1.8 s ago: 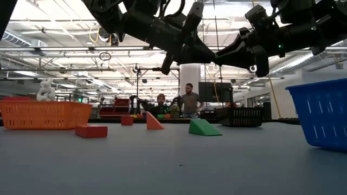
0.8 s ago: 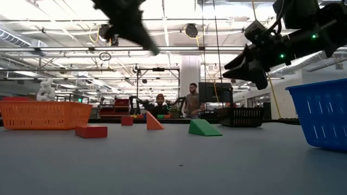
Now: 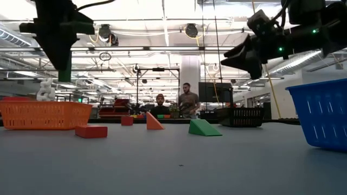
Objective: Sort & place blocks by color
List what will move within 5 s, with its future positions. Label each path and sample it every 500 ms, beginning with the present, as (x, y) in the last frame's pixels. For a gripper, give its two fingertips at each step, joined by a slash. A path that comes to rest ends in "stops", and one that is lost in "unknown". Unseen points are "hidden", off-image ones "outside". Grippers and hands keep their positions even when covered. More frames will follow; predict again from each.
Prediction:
green rectangular block: (65, 67) (59, 113) (56, 133) (55, 134) (55, 134) (55, 134) (55, 134) (53, 134) (60, 117) (71, 85) (61, 76)
red rectangular block: (91, 132) (91, 132) (91, 132) (91, 132) (91, 132) (91, 132) (92, 132) (104, 131) (120, 131) stops
robot's left gripper: (61, 70)/(64, 71) (52, 72)/(62, 74) (76, 73)/(86, 71) (122, 52)/(128, 41) (88, 74)/(93, 50) (64, 96)/(34, 92) (84, 121)/(40, 125) (66, 138)/(33, 140) (78, 128)/(64, 130) (88, 80)/(81, 80) (63, 98)/(59, 98)
robot's right gripper: (224, 62)/(227, 56) (223, 60)/(227, 55) (228, 63)/(232, 59) (229, 54)/(232, 55) (231, 61)/(234, 61) (232, 51)/(234, 53) (236, 57)/(236, 60) (236, 55)/(237, 58) (236, 56)/(237, 57) (236, 56)/(237, 57) (236, 58)/(238, 60)

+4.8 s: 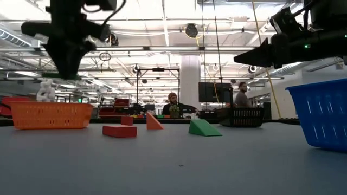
robot's left gripper: (72, 80)/(67, 80) (66, 103)/(58, 106) (74, 101)/(67, 106) (61, 114)/(58, 114) (63, 115)/(54, 115) (64, 114)/(51, 116) (68, 88)/(68, 84) outside outside outside outside

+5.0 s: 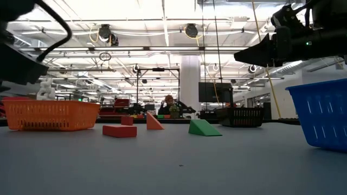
robot's left gripper: outside (20, 99)/(10, 99) (73, 90)/(70, 91) (75, 92)/(72, 93) (97, 78)/(102, 69) (91, 43)/(94, 13) (18, 47)/outside outside outside outside outside
robot's right gripper: (236, 55)/(238, 58) (236, 55)/(238, 58) (237, 54)/(238, 57) (237, 54)/(238, 56) (237, 54)/(238, 56) (237, 50)/(238, 53) (237, 40)/(238, 44) (239, 33)/(240, 37) (242, 25)/(243, 29) (243, 22)/(244, 27) (245, 20)/(245, 26)

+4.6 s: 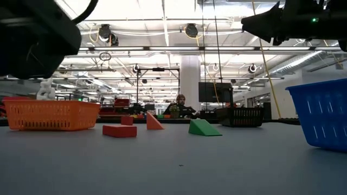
small green block: hidden hidden (47, 88) (56, 80) (66, 72) hidden hidden hidden hidden hidden hidden
robot's left gripper: outside outside outside (69, 66)/(77, 67) (58, 84)/(66, 86) (77, 89)/(99, 87) (145, 77)/(155, 67) (182, 85)/(178, 82) (206, 99)/(197, 98) (211, 108)/(197, 111) (212, 114)/(197, 119)
robot's right gripper: (243, 22)/(244, 27) (245, 19)/(245, 26) (245, 19)/(245, 26) (244, 23)/(244, 29) (245, 23)/(245, 30) (249, 18)/(247, 26) (248, 25)/(247, 31) (247, 27)/(247, 32) (247, 30)/(247, 35) stops

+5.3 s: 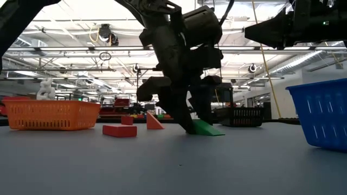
green wedge block: (205, 128) (198, 127) (177, 113) (135, 78) (81, 87) (67, 99) hidden hidden hidden hidden hidden
robot's left gripper: (209, 128)/(193, 134) (201, 132)/(192, 135) (172, 106)/(167, 106) (135, 75)/(131, 73) (82, 89)/(80, 88) (65, 99)/(67, 99) (64, 99)/(67, 98) (82, 83)/(82, 77) (123, 76)/(116, 69) (129, 115)/(111, 114) (130, 133)/(110, 137)
robot's right gripper: (247, 30)/(247, 35) (247, 31)/(247, 35) (247, 32)/(247, 36) (247, 33)/(247, 38) (247, 35)/(247, 41) (247, 35)/(247, 41) (247, 36)/(247, 41) (247, 36)/(247, 41) (247, 35)/(247, 40) (247, 36)/(247, 41) (247, 38)/(247, 43)

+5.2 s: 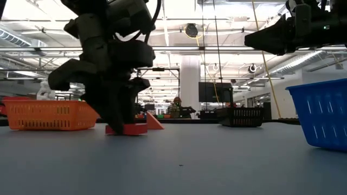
red rectangular block: (126, 129) (160, 84) (182, 62) (187, 54) (187, 53) (188, 58) (236, 41) (301, 52) (338, 76) (336, 113) (336, 136)
robot's left gripper: (131, 130)/(122, 132) (163, 89)/(159, 87) (184, 61)/(184, 65) (188, 52)/(189, 58) (188, 50)/(189, 56) (189, 49)/(190, 57) (181, 42)/(181, 53) (177, 46)/(183, 49) (180, 55)/(187, 51) (178, 56)/(185, 52) (177, 56)/(184, 52)
robot's right gripper: (247, 38)/(247, 42) (247, 38)/(247, 42) (244, 37)/(245, 50) (213, 42)/(217, 53) (191, 43)/(197, 60) (190, 56)/(191, 58) (233, 41)/(231, 44) (342, 25)/(333, 32) (346, 59)/(330, 69) outside/(343, 66) outside/(329, 77)

